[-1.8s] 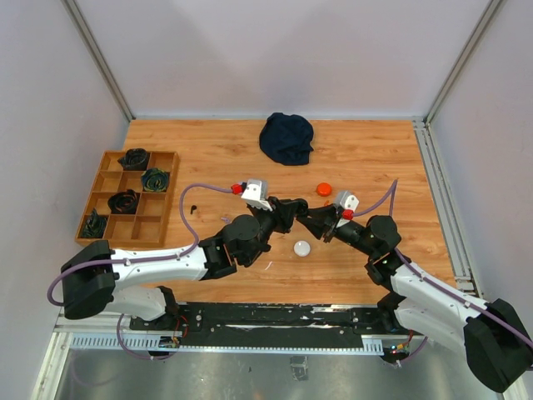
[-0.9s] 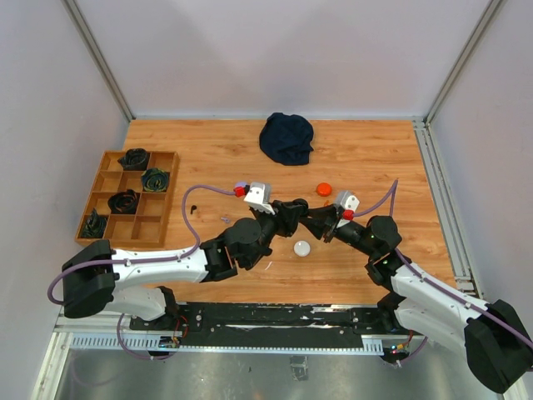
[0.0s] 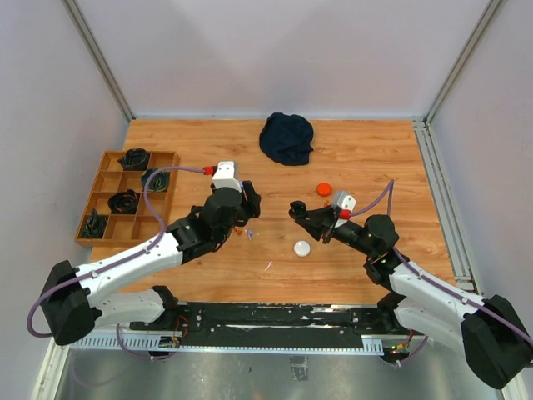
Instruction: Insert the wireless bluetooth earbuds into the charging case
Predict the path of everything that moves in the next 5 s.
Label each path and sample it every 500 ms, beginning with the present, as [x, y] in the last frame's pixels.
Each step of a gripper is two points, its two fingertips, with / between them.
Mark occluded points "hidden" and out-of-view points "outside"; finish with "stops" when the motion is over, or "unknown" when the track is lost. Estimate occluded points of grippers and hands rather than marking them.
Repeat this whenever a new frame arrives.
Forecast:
black charging case: [297, 209] [297, 210] [297, 211] [297, 212] [297, 212] [297, 212] [294, 210] [287, 210] [283, 206] [281, 202] [282, 200]
robot's left gripper: [241, 195]/[259, 195] [195, 201]/[213, 196] [188, 204]/[202, 201] [187, 208]/[198, 206] [192, 207]/[198, 206] [194, 215]/[198, 213] [208, 202]/[212, 201] [233, 190]/[236, 190] [261, 195]/[265, 196] [276, 197]/[280, 199] [282, 196]/[286, 199]
robot's right gripper: [296, 218]/[300, 212] [296, 219]/[299, 213] [296, 219]/[299, 214] [296, 220]/[299, 214] [296, 220]/[299, 214] [296, 220]/[299, 214] [293, 219]/[296, 213] [287, 218]/[289, 212] [280, 212]/[282, 205] stops

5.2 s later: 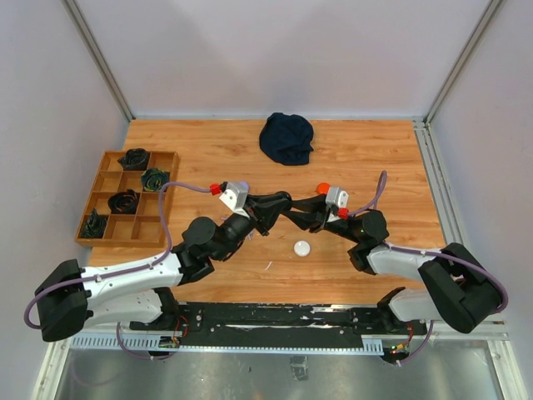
black charging case: [282, 200] [283, 200] [283, 200] [283, 200] [283, 198] [282, 200] [280, 206] [280, 211] [281, 213] [305, 213] [319, 237]
robot's left gripper: [283, 195]/[287, 198] [284, 195]/[288, 197] [284, 195]/[288, 198] [286, 199]/[290, 203] [277, 196]/[290, 205] [266, 192]/[283, 205] [269, 194]/[281, 207] [279, 207]/[284, 220] [274, 203]/[280, 217] [232, 196]/[253, 200] [213, 210]/[237, 209]
robot's right gripper: [280, 209]/[282, 202] [280, 209]/[282, 202] [280, 209]/[283, 202] [281, 208]/[283, 202] [281, 207]/[284, 200] [281, 206]/[284, 200] [279, 216]/[280, 209] [277, 219]/[278, 212] [281, 219]/[282, 213] [304, 216]/[307, 213] [320, 242]/[324, 241]

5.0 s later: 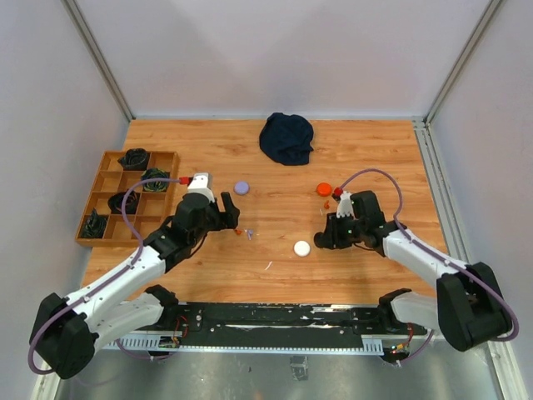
lavender charging case: [242, 188] [242, 188] [242, 188] [242, 188] hidden hidden hidden [256, 195] [272, 201] [283, 208] [285, 210]
robot's left gripper: [213, 211]/[238, 209] [214, 212]/[239, 211] [216, 203]/[240, 201] [225, 191]/[248, 195] [228, 184]/[247, 194] [234, 185]/[247, 193] [235, 194]/[246, 200] [249, 194]/[261, 202] [266, 198]/[280, 206] [278, 205]/[292, 215] [281, 206]/[294, 218]
robot's right gripper: [319, 243]/[324, 243] [317, 250]/[326, 249] [321, 241]/[339, 238] [323, 236]/[342, 227] [324, 232]/[344, 221] [324, 231]/[343, 221] [323, 233]/[341, 223] [319, 227]/[335, 219] [311, 218]/[326, 208] [296, 209]/[308, 198] [287, 211]/[295, 205]

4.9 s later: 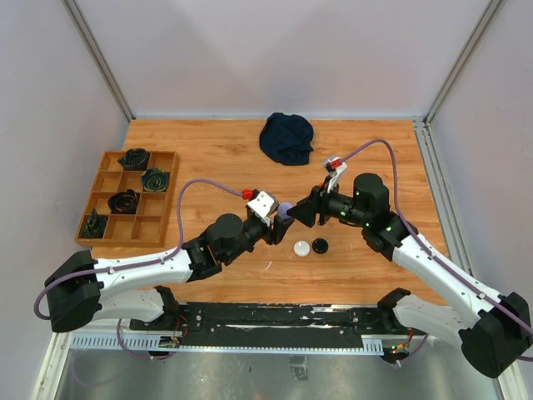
lavender charging case: [285, 210] [285, 210] [286, 212] [291, 219] [288, 225] [286, 226] [286, 227] [283, 226] [280, 224] stops
robot's left gripper: [281, 206]/[294, 218] [281, 206]/[294, 218] [277, 207]/[295, 226] [275, 215]/[287, 237] [278, 211]/[283, 230] [283, 222]/[285, 233] [284, 226]/[285, 232] [277, 225]/[278, 231] stops
robot's right gripper: [288, 211]/[296, 204] [284, 212]/[290, 208] [287, 213]/[291, 209] [292, 221]/[294, 216] [290, 228]/[290, 222] [288, 230]/[288, 223] [289, 232]/[288, 223] [291, 236]/[293, 217] [284, 232]/[286, 216] [281, 231]/[281, 218] [279, 227]/[278, 221]

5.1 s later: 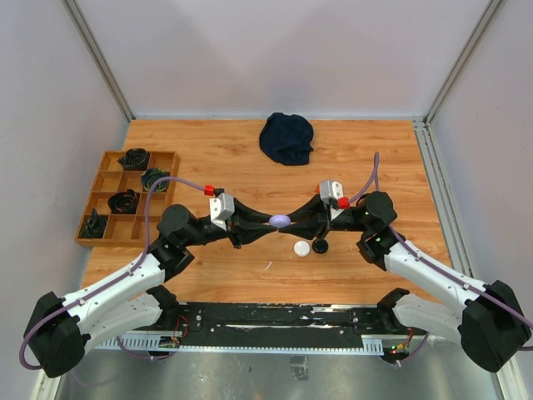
lavender charging case: [280, 221] [280, 222] [281, 221] [281, 221] [282, 221] [288, 220] [292, 217] stops
robot's left gripper: [276, 221]/[277, 228] [272, 209]/[278, 232] [270, 204]/[278, 225] [266, 198]/[277, 217] [259, 193]/[273, 210] [240, 208]/[260, 213] [245, 223]/[257, 225] [244, 229]/[256, 231] [247, 229]/[255, 232] [249, 232]/[254, 234] [249, 227]/[253, 229]
robot's right gripper: [278, 228]/[278, 221] [279, 228]/[278, 222] [279, 229]/[279, 222] [280, 230]/[280, 223] [281, 230]/[282, 224] [287, 230]/[289, 225] [291, 226]/[293, 221] stops

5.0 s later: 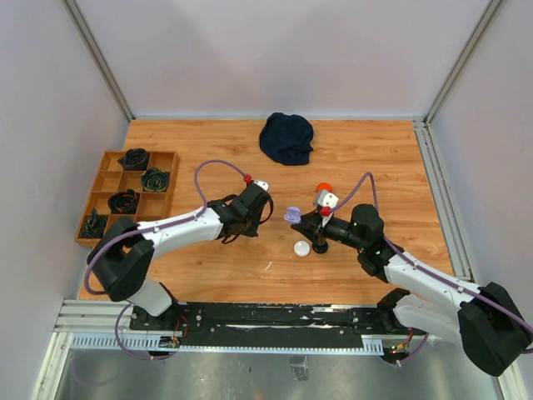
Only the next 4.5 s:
lavender earbud: hidden hidden [267, 204] [277, 205] [282, 206] [286, 208] stops
robot's left gripper: [249, 227]/[253, 228] [256, 211]/[260, 212] [264, 203]/[269, 206] [276, 203]/[279, 206] [283, 204]/[286, 208] [286, 204]/[289, 209] [284, 206]/[288, 211] [284, 206]/[288, 212] [281, 204]/[288, 214] [279, 205]/[287, 215]

